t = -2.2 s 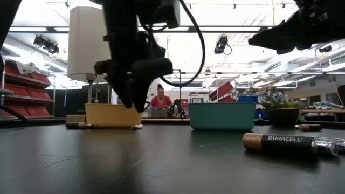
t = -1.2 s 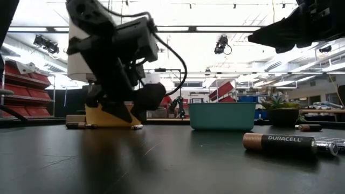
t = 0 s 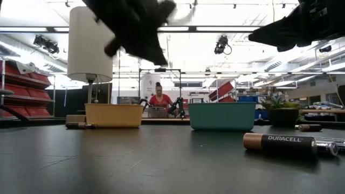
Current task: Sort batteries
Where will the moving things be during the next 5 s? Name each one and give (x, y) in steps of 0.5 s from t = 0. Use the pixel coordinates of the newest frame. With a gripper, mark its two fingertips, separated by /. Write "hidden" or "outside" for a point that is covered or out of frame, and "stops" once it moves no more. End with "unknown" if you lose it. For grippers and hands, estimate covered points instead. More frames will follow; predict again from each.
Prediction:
silver battery: (163, 63) (144, 86) (175, 79) (198, 68) (210, 86) (218, 88) hidden hidden hidden hidden hidden
left gripper: (161, 64)/(167, 64) (142, 87)/(145, 88) (173, 79)/(176, 80) (196, 69)/(199, 70) (209, 87)/(211, 88) (216, 89)/(218, 89) (209, 87)/(212, 86) (186, 80)/(189, 78) (167, 71)/(170, 69) (167, 63)/(169, 61) (165, 60)/(167, 58)
right gripper: (249, 39)/(251, 35) (238, 34)/(239, 27) (225, 31)/(225, 23) (216, 35)/(214, 29) (232, 42)/(229, 39) (235, 67)/(232, 64) (240, 69)/(238, 65) (249, 69)/(246, 64) (256, 77)/(253, 73) (285, 99)/(281, 95) (309, 122)/(304, 117)

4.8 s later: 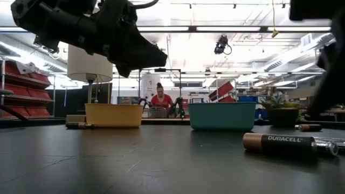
silver battery: (331, 144) (331, 144) (331, 144) (331, 144) (331, 144) (331, 144) (331, 144) (331, 144) (331, 144) (331, 144) (266, 84)
left gripper: (165, 59)/(168, 56) (164, 62)/(167, 60) (163, 66)/(165, 64) (162, 70)/(165, 69) (161, 72)/(164, 70) (161, 72)/(163, 71) (160, 73)/(162, 72) (159, 74)/(161, 73) (158, 75)/(161, 73) stops
right gripper: (311, 119)/(306, 114) (306, 127)/(301, 122) (301, 134)/(295, 129) (303, 135)/(296, 130) (305, 114)/(298, 108) (308, 88)/(301, 79) (310, 85)/(307, 79) (310, 119)/(317, 121) (310, 138)/(322, 147) (311, 139)/(316, 145) (255, 83)/(259, 85)

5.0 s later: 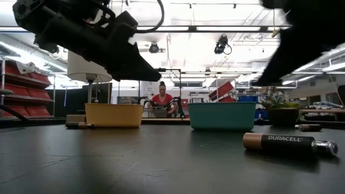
silver battery: (266, 84) (254, 83) (242, 82) (233, 92) hidden hidden hidden hidden hidden hidden hidden
black and copper battery: (76, 126) (76, 126) (76, 126) (76, 126) (76, 126) (76, 126) (76, 126) (76, 126) (76, 126) (76, 126) (84, 116)
left gripper: (159, 77)/(161, 75) (160, 73)/(159, 65) (160, 69)/(157, 55) (156, 68)/(153, 55) (125, 76)/(129, 76) (74, 103)/(76, 104) (64, 114)/(63, 116) (57, 124)/(55, 126) (65, 124)/(63, 127) (72, 125)/(70, 127) (84, 115)/(83, 118)
right gripper: (255, 83)/(259, 85) (245, 82)/(249, 84) (236, 82)/(239, 83) (227, 94)/(230, 96) (218, 105)/(222, 106) (213, 101)/(217, 104) (209, 86)/(212, 88) (206, 73)/(209, 75) (207, 71)/(209, 73) (207, 69)/(209, 71) (207, 68)/(209, 70)

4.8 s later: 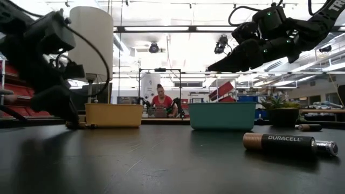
black and copper battery: (76, 126) (96, 102) (115, 78) hidden hidden hidden hidden hidden hidden hidden hidden
silver and black battery: (89, 126) (89, 126) (89, 126) (89, 126) (89, 126) (89, 126) (89, 126) (88, 126) (86, 126) (114, 126) (154, 126)
left gripper: (76, 125)/(75, 128) (96, 101)/(96, 103) (115, 77)/(117, 79) (114, 88)/(119, 87) (100, 95)/(111, 93) (66, 114)/(85, 118) (77, 123)/(96, 125) (78, 124)/(98, 125) (80, 127)/(95, 130) (88, 127)/(94, 129) (106, 119)/(111, 120)
right gripper: (207, 68)/(209, 70) (207, 68)/(209, 70) (207, 68)/(209, 70) (206, 64)/(209, 67) (206, 64)/(209, 66) (206, 59)/(208, 60) stops

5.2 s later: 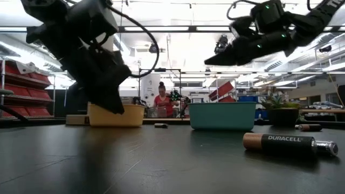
silver and black battery: (161, 126) (172, 125) (181, 124) (188, 124) (193, 124) (191, 124) (198, 83) (210, 72) (219, 83) (225, 81) hidden
left gripper: (117, 113)/(123, 114) (119, 107)/(124, 107) (120, 103)/(124, 103) (121, 103)/(125, 102) (122, 103)/(126, 102) (122, 105)/(126, 105) (132, 96)/(136, 95) (154, 75)/(144, 76) (164, 60)/(158, 49) (164, 56)/(161, 45) (168, 67)/(159, 48)
right gripper: (204, 61)/(206, 64) (189, 92)/(192, 94) (182, 112)/(186, 114) (188, 119)/(193, 120) (192, 123)/(197, 124) (192, 123)/(196, 124) (197, 83)/(200, 84) (213, 75)/(216, 77) (220, 87)/(225, 90) (231, 87)/(243, 93) (249, 98)/(256, 100)

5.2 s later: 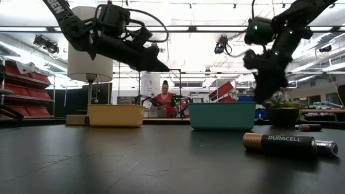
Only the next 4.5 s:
black and copper battery: (310, 128) (310, 128) (310, 128) (314, 128) (287, 105) (240, 65) (205, 48) (179, 37) (171, 29) (168, 34)
left gripper: (169, 71)/(158, 49) (164, 87)/(167, 85) (165, 84)/(168, 81) (164, 83)/(166, 80) (164, 78)/(167, 75) (168, 67)/(171, 63) (173, 58)/(175, 51) (177, 51)/(179, 42) (178, 47)/(180, 38) (178, 41)/(180, 32)
right gripper: (257, 102)/(261, 103) (290, 124)/(293, 127) (305, 120)/(309, 121) (312, 129)/(316, 132) (280, 104)/(284, 106) (234, 60)/(238, 59) (199, 41)/(203, 42) (173, 28)/(176, 33) (166, 19)/(169, 25) (161, 25)/(164, 31)

